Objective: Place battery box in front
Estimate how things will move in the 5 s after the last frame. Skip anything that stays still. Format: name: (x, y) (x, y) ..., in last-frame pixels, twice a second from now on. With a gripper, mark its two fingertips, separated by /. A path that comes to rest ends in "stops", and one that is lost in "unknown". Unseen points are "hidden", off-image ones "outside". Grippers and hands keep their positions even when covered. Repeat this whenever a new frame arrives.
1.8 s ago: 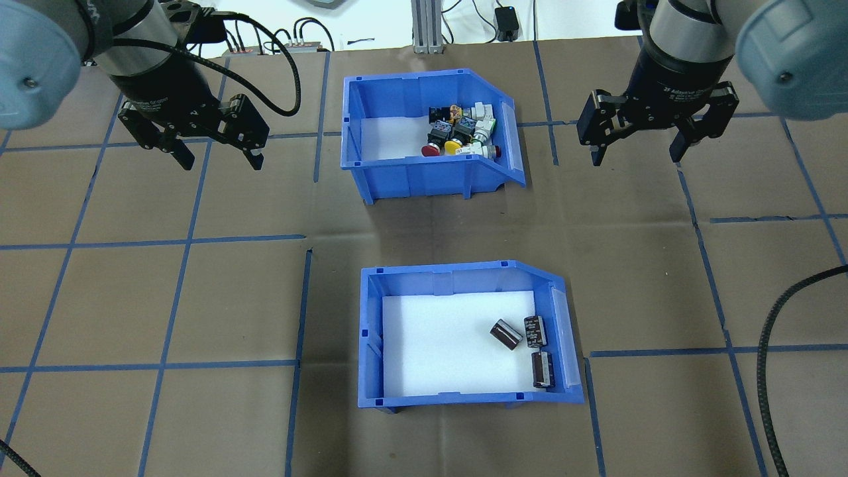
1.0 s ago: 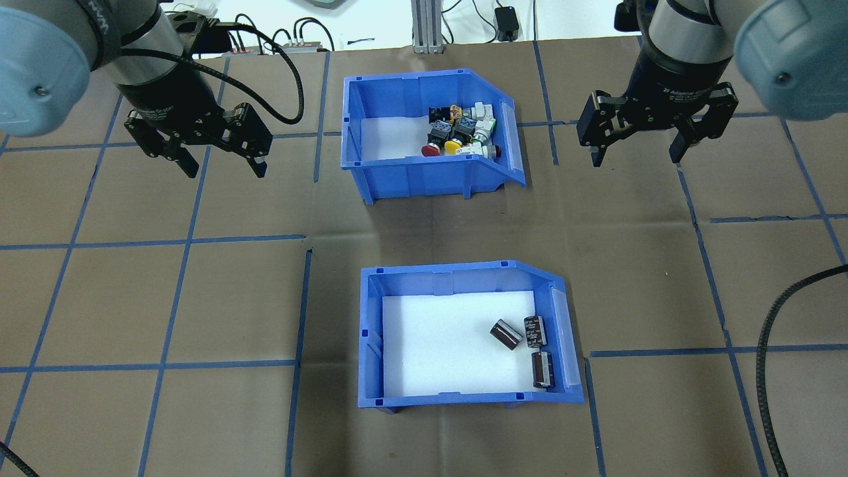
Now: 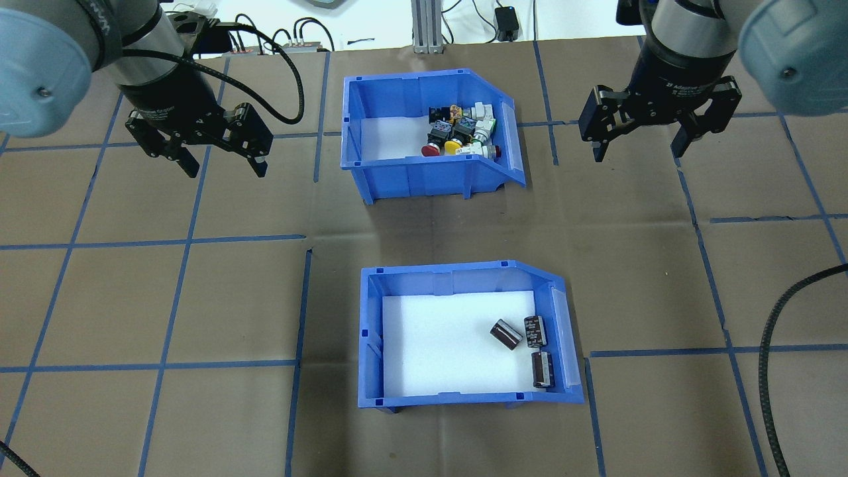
blue bin with push buttons: (432, 135) (432, 135) (432, 135) (432, 135) (432, 135) (432, 135) (432, 135) (432, 135) (432, 135) (432, 124) (470, 86)
robot's left gripper: (198, 171)/(261, 171) (201, 178)/(267, 169) (226, 186)/(291, 170) (251, 206)/(314, 178) (278, 255)/(332, 208) (322, 322)/(354, 261) (374, 361)/(392, 297) (407, 392)/(416, 325) (427, 420)/(427, 352) (435, 431)/(431, 363) (442, 435)/(438, 372)
robot's right gripper: (599, 156)/(673, 152) (597, 157)/(667, 146) (592, 129)/(649, 103) (540, 98)/(572, 56) (459, 126)/(471, 81) (418, 151)/(421, 106) (408, 173)/(409, 130) (411, 186)/(412, 147) (413, 175)/(413, 167) (414, 156)/(414, 156) (442, 113)/(442, 113)

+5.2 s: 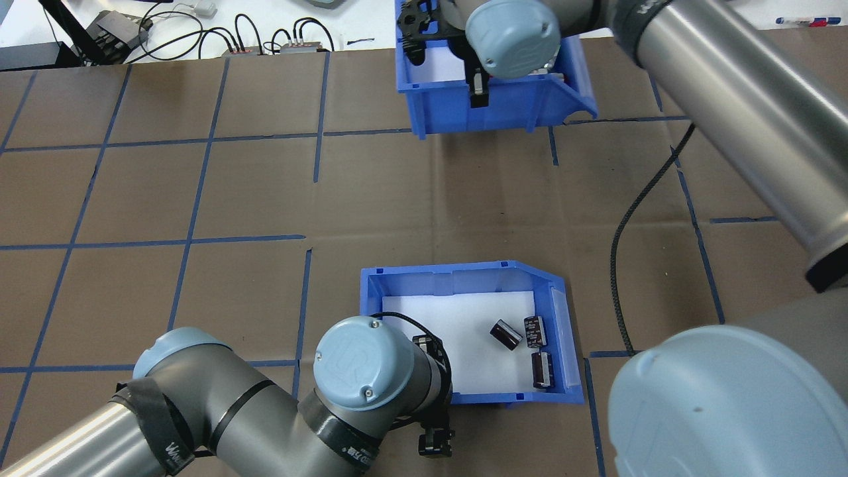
blue bin with push buttons: (493, 65) (567, 55) (668, 85) (691, 138) (707, 171) (715, 179) (713, 187) (707, 210) (694, 245) (642, 265) (597, 285)
blue bin with black batteries: (468, 334) (465, 327) (443, 284) (380, 224) (386, 129) (420, 89) (456, 121) (451, 138) (448, 144) stops
robot's left gripper: (449, 420)/(446, 387) (453, 393)/(453, 393) (435, 347)/(435, 347) (367, 281)/(367, 281) (365, 178)/(365, 178) (405, 130)/(405, 129) (439, 166)/(440, 145) (442, 179)/(443, 137) (412, 154)/(415, 109) (340, 163)/(370, 117) (239, 184)/(303, 154)
robot's right gripper: (477, 94)/(477, 94) (576, 73)/(576, 73) (665, 114)/(665, 114) (695, 178)/(695, 178) (712, 220)/(712, 220) (725, 227)/(725, 227) (724, 233)/(724, 233) (720, 257)/(720, 257) (704, 296)/(704, 296) (644, 317)/(644, 317) (591, 339)/(591, 339)

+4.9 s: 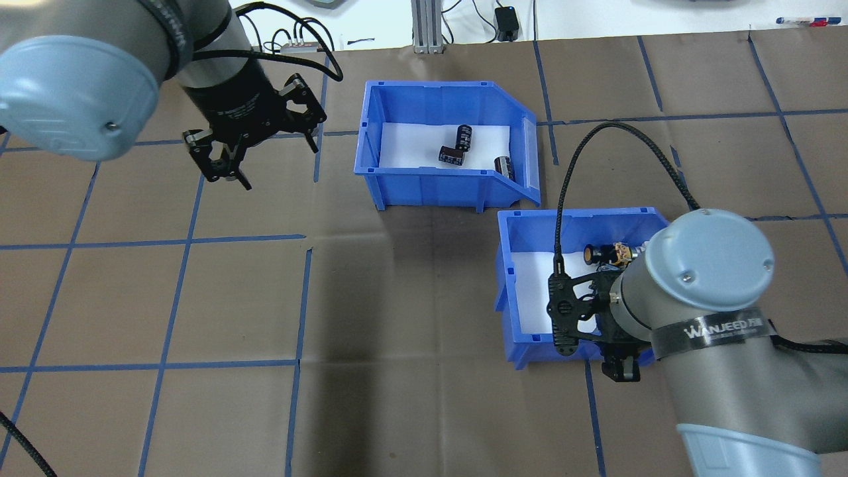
blue bin with push buttons: (603, 285) (555, 285) (524, 290) (506, 290) (490, 295) (486, 299) stops
robot's left gripper: (251, 182)/(311, 149) (210, 180)/(278, 180) (200, 202)/(266, 211) (175, 209)/(241, 221) stops
robot's right gripper: (599, 338)/(599, 338) (540, 340)/(540, 340) (508, 351)/(508, 351) (492, 351)/(492, 351) (474, 370)/(472, 338) (475, 384)/(471, 322) (489, 350)/(488, 287) (540, 268)/(558, 210) (570, 191)/(619, 151) (576, 166)/(642, 153) (594, 179)/(665, 177)

